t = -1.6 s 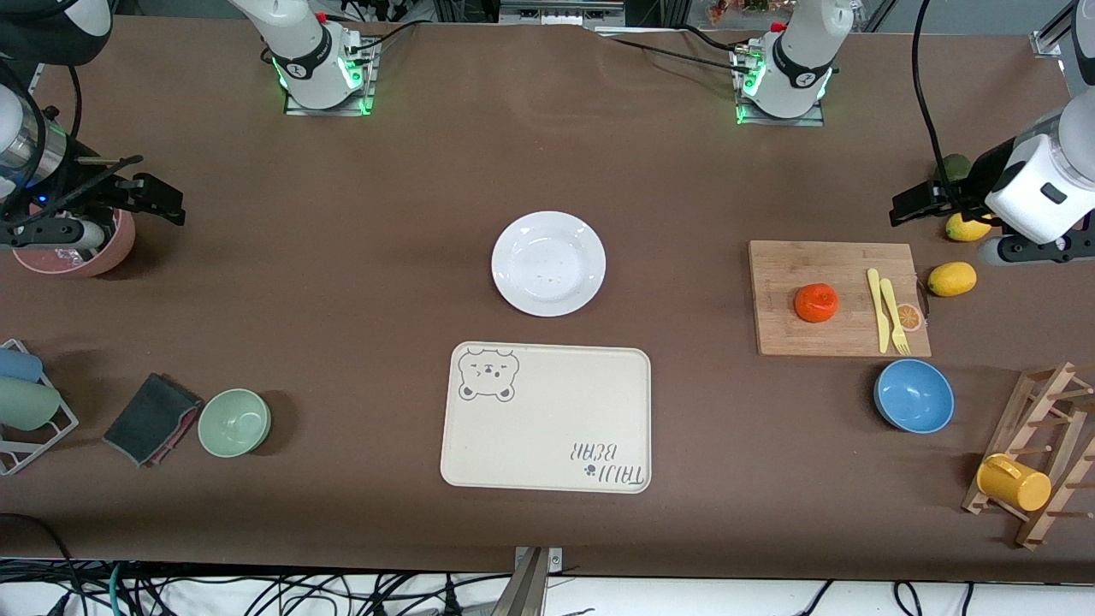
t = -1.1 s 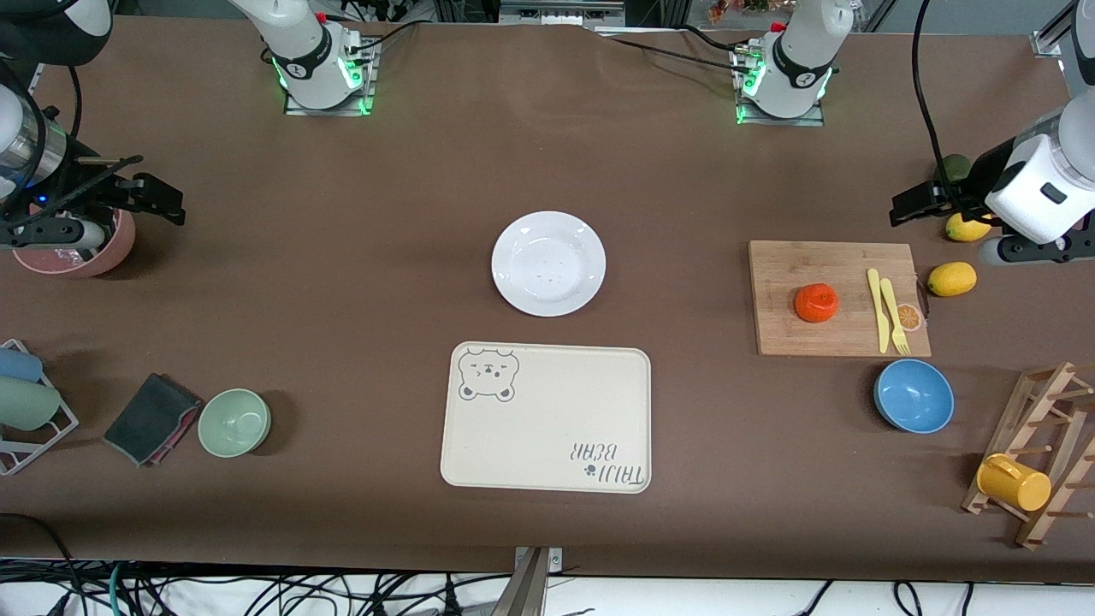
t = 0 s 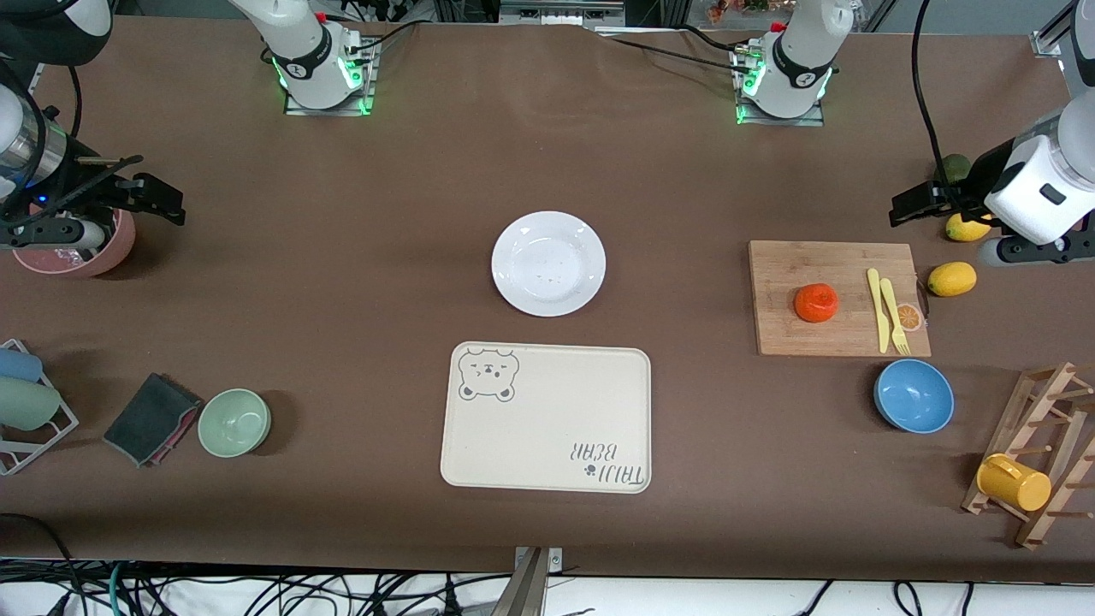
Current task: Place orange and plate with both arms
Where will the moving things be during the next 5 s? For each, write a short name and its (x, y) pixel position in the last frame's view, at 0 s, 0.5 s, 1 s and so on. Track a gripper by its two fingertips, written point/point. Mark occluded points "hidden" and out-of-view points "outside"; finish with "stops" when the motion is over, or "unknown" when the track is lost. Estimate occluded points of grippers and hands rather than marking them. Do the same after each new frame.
robot's left gripper: (894, 219)/(959, 215) (893, 220)/(958, 215) (892, 221)/(957, 217) (893, 221)/(957, 217) (897, 220)/(962, 215) (898, 218)/(963, 213) (898, 215)/(963, 210) (898, 215)/(963, 210) (891, 233)/(954, 227) (857, 288)/(911, 281) (837, 309)/(884, 301)

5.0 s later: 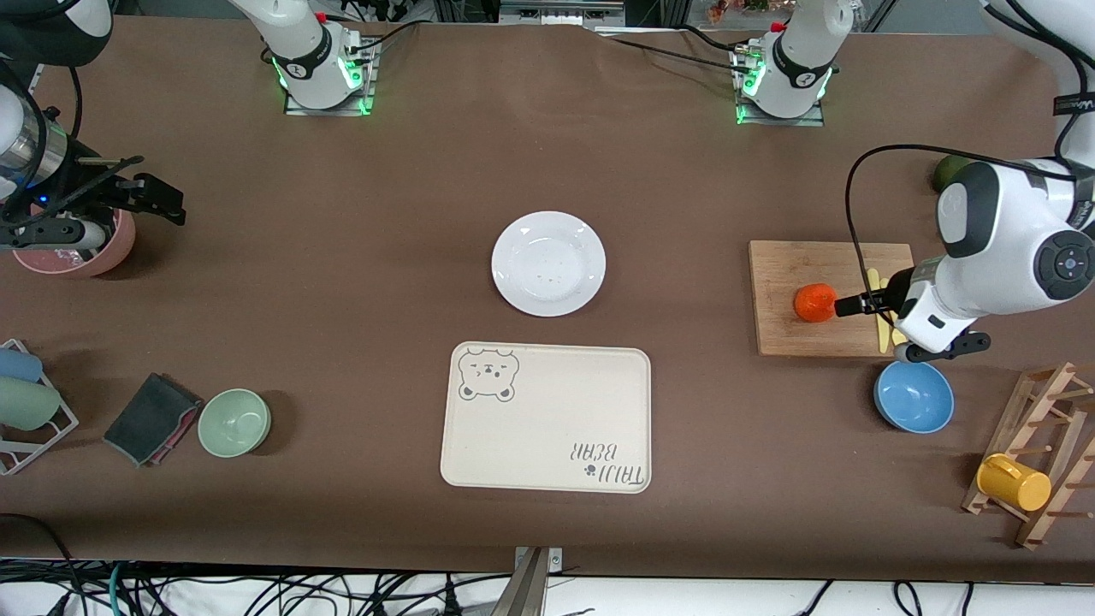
orange: (816, 303) (815, 303) (815, 303) (784, 292) (714, 267) (644, 242) (596, 237) (565, 249) (562, 262) stops
robot's left gripper: (837, 309)/(884, 301) (813, 311)/(856, 302) (801, 307)/(842, 300) (803, 307)/(834, 301) (766, 301)/(799, 299) (637, 248)/(671, 244) (570, 230)/(603, 224) (552, 244)/(583, 237) (549, 265)/(580, 256) (571, 286)/(613, 270) (711, 307)/(762, 288)

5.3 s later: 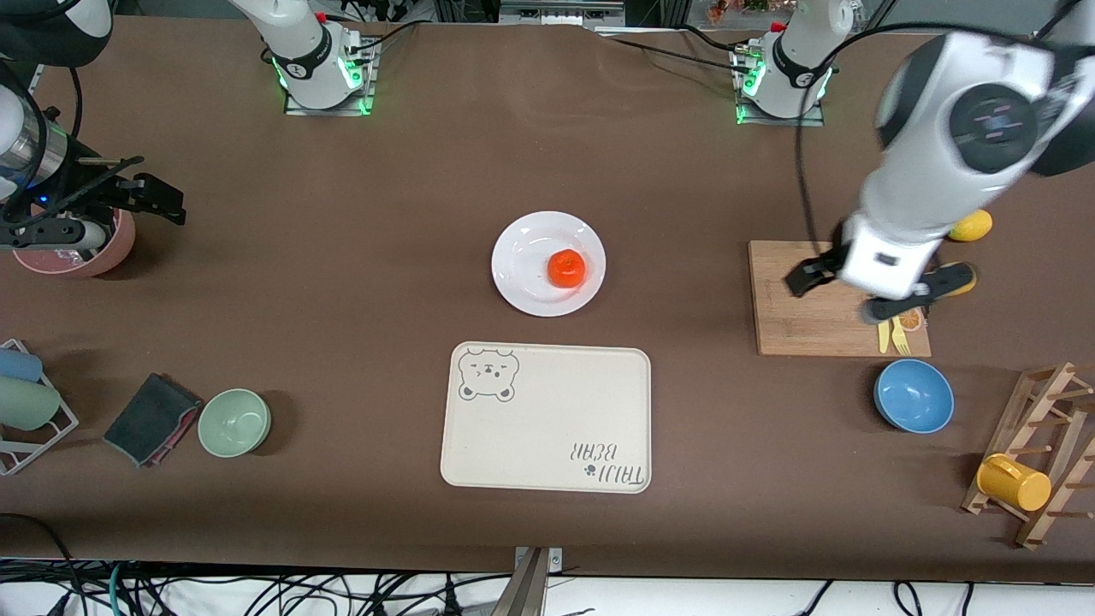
robot's left gripper: (799, 289)/(855, 266) (924, 282)/(974, 257) (910, 277)/(962, 254) (904, 271)/(961, 249) (913, 261)/(973, 241) (903, 253)/(964, 234) (894, 247)/(955, 229) stops
robot's right gripper: (115, 219)/(180, 219) (115, 219)/(181, 219) (172, 239)/(232, 235) (270, 264)/(321, 255) (342, 267)/(387, 261) (415, 252)/(455, 251) (463, 250)/(499, 256) (478, 254)/(514, 262) (493, 261)/(509, 265) (506, 264)/(512, 265) (505, 268)/(511, 269)

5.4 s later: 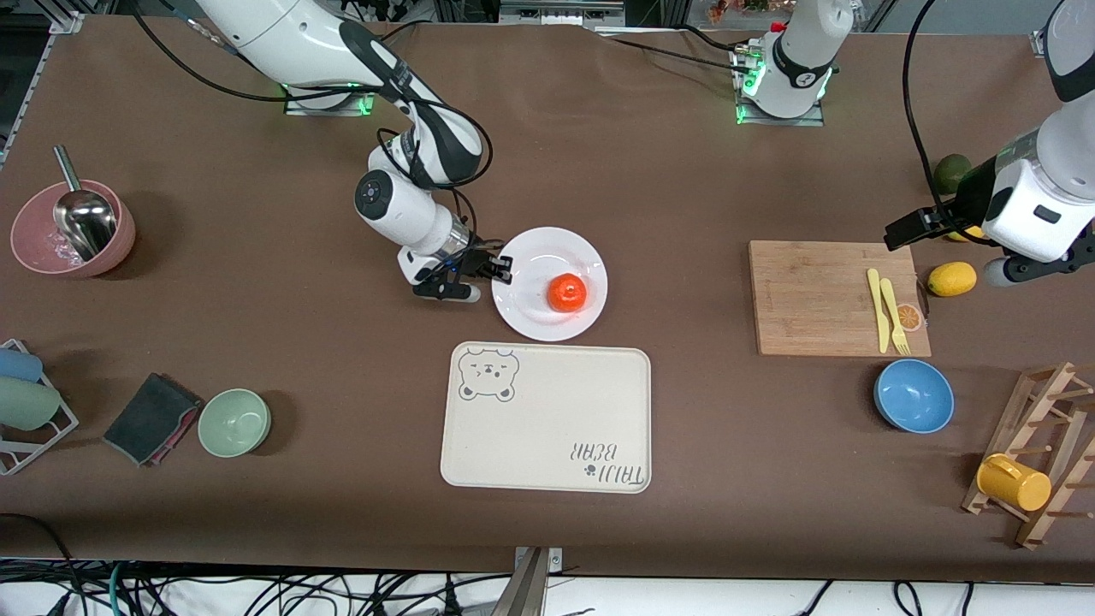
orange: (566, 293) (562, 321) (561, 360) (562, 398) (572, 418) (582, 437) stops
white plate: (549, 284) (544, 310) (543, 347) (545, 385) (554, 405) (564, 425) stops
robot's right gripper: (502, 280)/(508, 281) (496, 304)/(500, 304) (496, 336)/(499, 337) (495, 387)/(498, 388) (497, 415)/(500, 417) (514, 412)/(519, 413) (472, 423)/(501, 428) (398, 389)/(443, 388) (324, 302)/(379, 299) (254, 249)/(315, 248) (136, 231)/(201, 231)

